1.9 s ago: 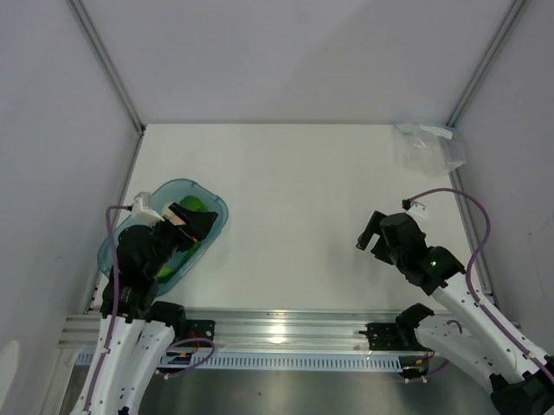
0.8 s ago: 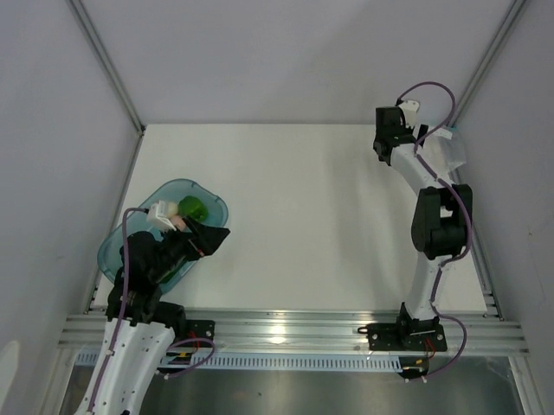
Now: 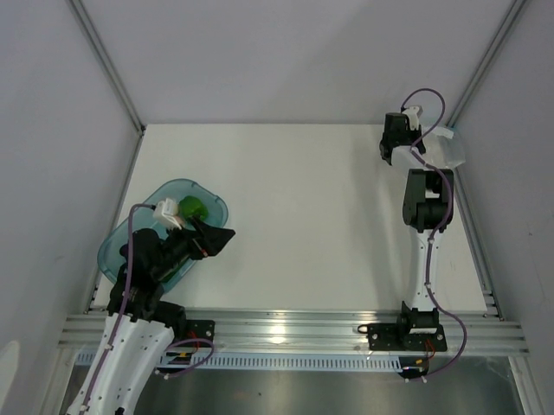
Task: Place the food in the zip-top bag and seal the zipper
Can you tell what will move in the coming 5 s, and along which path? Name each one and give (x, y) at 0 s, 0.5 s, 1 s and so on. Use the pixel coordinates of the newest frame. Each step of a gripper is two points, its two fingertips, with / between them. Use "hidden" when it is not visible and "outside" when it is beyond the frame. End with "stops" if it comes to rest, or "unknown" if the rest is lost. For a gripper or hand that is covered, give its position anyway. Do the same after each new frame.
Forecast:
clear zip-top bag with blue zipper: (428, 148) (358, 186) (300, 233) (292, 262) (290, 268) (296, 282) (298, 291) (297, 295) (286, 275) (263, 245) (249, 240)
robot's left gripper: (215, 234)/(233, 230) (226, 237)/(241, 233) (227, 237)/(236, 239) (226, 240)/(235, 249) (238, 246)/(245, 256) (239, 237)/(247, 245) (249, 247)/(253, 257) (257, 257)/(257, 268) (261, 257)/(261, 257) (240, 234)/(240, 234) (231, 227)/(231, 227)
robot's right gripper: (424, 151)/(425, 151) (355, 156)/(355, 156) (328, 241)/(328, 241) (324, 264)/(324, 264) (321, 275)/(321, 275) (319, 288)/(319, 288) (324, 299)/(324, 299) (320, 299)/(320, 299) (305, 275)/(312, 267) (301, 234)/(327, 229) (248, 244)/(271, 236)

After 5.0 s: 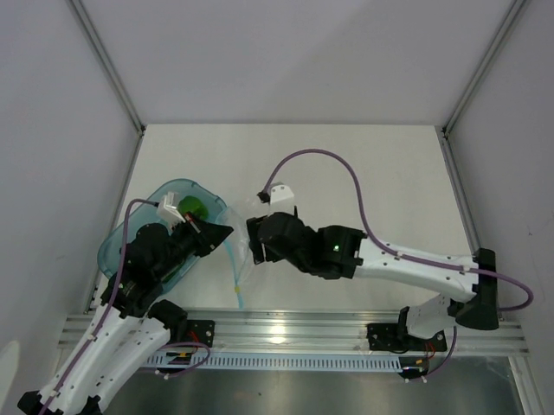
clear zip-top bag with blue zipper: (249, 240) (257, 238) (253, 245) (249, 233) (256, 211) (274, 178) (282, 178) (281, 183) (280, 184) (282, 182) (285, 182)
robot's left gripper: (232, 228)/(232, 228) (228, 230)/(228, 230) (227, 230)/(227, 230) (231, 230)/(232, 230) (204, 214)/(227, 213) (188, 212)/(216, 203) (170, 222)/(194, 201) (156, 246)/(169, 218) (162, 256)/(169, 228) (165, 266)/(170, 241) (162, 266)/(165, 243)
robot's right gripper: (251, 243)/(275, 235) (233, 246)/(256, 237) (229, 249)/(251, 241) (252, 240)/(252, 240) (264, 206)/(264, 206) (288, 172)/(288, 172) (282, 175)/(282, 175) (280, 183)/(280, 183) (280, 178)/(280, 178) (281, 180)/(281, 180) (285, 178)/(285, 178)

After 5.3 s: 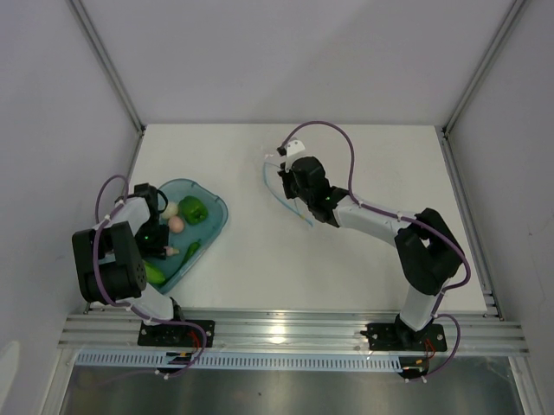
clear zip-top bag with blue zipper: (286, 182) (286, 182) (286, 182) (283, 182) (280, 182) (276, 183) stops
purple eggplant: (150, 251) (153, 246) (168, 217) (244, 210) (269, 217) (270, 207) (268, 197) (280, 201) stops
robot's left gripper: (163, 259)/(164, 247) (163, 254)/(165, 245) (180, 223)/(186, 216) (247, 226)/(254, 227) (269, 234)/(275, 234) (272, 227)/(278, 224) (270, 209)/(276, 206) (259, 212)/(278, 198) (236, 220)/(258, 213) (180, 224)/(199, 200) (184, 225)/(196, 198)

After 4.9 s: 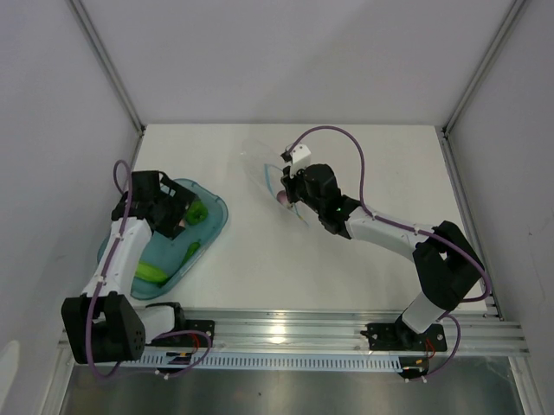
green bell pepper: (193, 209) (193, 209) (193, 209) (194, 213) (192, 213) (226, 189) (271, 191) (269, 197) (261, 198) (259, 199) (261, 204)
brown egg: (177, 225) (177, 225) (177, 225) (165, 228) (162, 228) (171, 227) hidden hidden hidden hidden hidden
robot's left gripper: (184, 226)/(198, 200) (179, 214)/(191, 188) (180, 216)/(193, 191) (186, 223)/(196, 204) (184, 221)/(194, 202) (221, 190)/(235, 181) (271, 187)/(281, 189) (265, 196)/(278, 192) (251, 197)/(267, 190) (253, 198)/(269, 191) (254, 203)/(271, 198)
robot's right gripper: (282, 179)/(282, 179) (283, 179)/(283, 179) (283, 178)/(283, 178) (284, 178)/(284, 178) (284, 178)/(284, 178) (283, 179)/(283, 179) (279, 181)/(279, 181) (275, 183)/(275, 183) (269, 187)/(269, 187) (265, 183)/(265, 183) (260, 179)/(260, 179)

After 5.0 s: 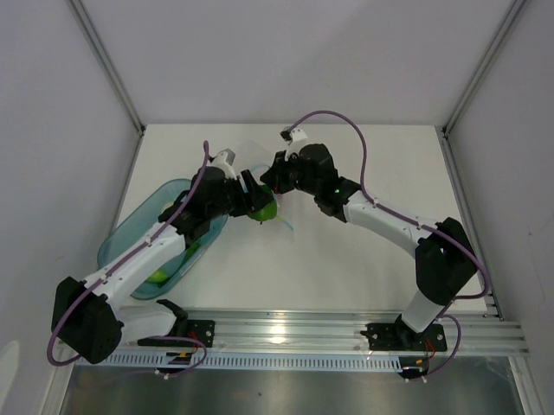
clear zip-top bag with blue zipper: (265, 184) (265, 187) (266, 190) (267, 190) (273, 190) (283, 188) (289, 183) (298, 189) (292, 193) stops
purple eggplant: (278, 199) (279, 203) (281, 206) (284, 205) (286, 209) (290, 212) (296, 207) (308, 210) (298, 210) stops
green bell pepper: (261, 204) (260, 206) (261, 207) (268, 204) (275, 201) (284, 196) (287, 190) (298, 195) (290, 196) stops
robot's left gripper: (255, 202)/(272, 198) (240, 198)/(267, 189) (230, 199)/(255, 192) (236, 218)/(253, 213) (259, 217)/(259, 217) (280, 199)/(280, 199) (277, 202)/(284, 200) (236, 186)/(261, 182) (178, 231)/(203, 212) (173, 261)/(192, 236) (170, 253)/(192, 233)
robot's right gripper: (261, 178)/(261, 178) (262, 181)/(262, 181) (260, 186)/(260, 186) (261, 187)/(261, 187) (264, 186)/(264, 186) (287, 168)/(287, 168) (297, 168)/(297, 168) (301, 178)/(301, 178) (289, 181)/(289, 181) stops

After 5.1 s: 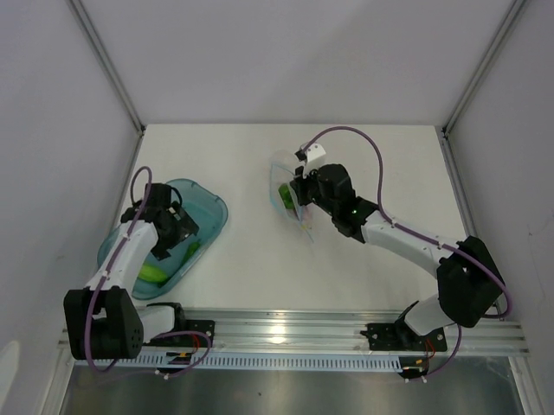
slender green chili pepper: (182, 261) (182, 261) (183, 263) (190, 268) (184, 263) (189, 231) (235, 196) (278, 188) (289, 186) (286, 188) (285, 188)
teal plastic tray: (163, 239) (163, 239) (164, 239) (176, 246) stops
light green cucumber: (147, 271) (147, 271) (149, 272) (159, 282) (162, 283) (169, 285) stops
white egg: (170, 210) hidden hidden hidden hidden hidden (171, 221) hidden hidden (167, 220) (168, 220)
robot's left gripper: (170, 253)/(193, 235) (175, 261)/(197, 246) (181, 263)/(199, 250) (185, 258)/(192, 253) (175, 249)/(182, 244) (172, 198)/(179, 194) (241, 178)/(247, 181) (284, 174)/(288, 182) (295, 173)/(298, 181) (292, 174)/(296, 181) (290, 174)/(294, 180)
robot's right gripper: (291, 182)/(291, 182) (297, 181)/(297, 181) (295, 180)/(295, 180) (295, 180)/(295, 180) (294, 181)/(294, 181) (291, 184)/(291, 184) (283, 187)/(283, 187) (281, 188)/(281, 188) (283, 185)/(283, 185) stops

